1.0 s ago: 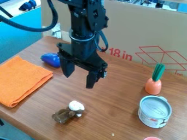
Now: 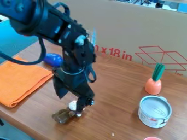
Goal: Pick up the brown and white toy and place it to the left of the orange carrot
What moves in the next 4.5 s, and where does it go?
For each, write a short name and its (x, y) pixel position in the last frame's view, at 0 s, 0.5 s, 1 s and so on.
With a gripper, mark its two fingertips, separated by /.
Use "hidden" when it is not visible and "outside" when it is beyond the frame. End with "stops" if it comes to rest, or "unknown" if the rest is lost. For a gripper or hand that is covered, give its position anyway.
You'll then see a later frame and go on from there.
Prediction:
brown and white plush toy: (69, 112) (68, 113) (64, 115) (83, 93) (101, 71) (119, 76) (120, 82) (117, 84) stops
black robot gripper: (60, 98)/(78, 113) (62, 111)/(80, 123) (60, 115)/(73, 122) (80, 93)/(91, 98) (99, 72)/(108, 74) (116, 77)/(127, 79) (116, 84)/(131, 87) (102, 77)/(124, 79) (71, 71)/(93, 78) (51, 80)/(73, 89)

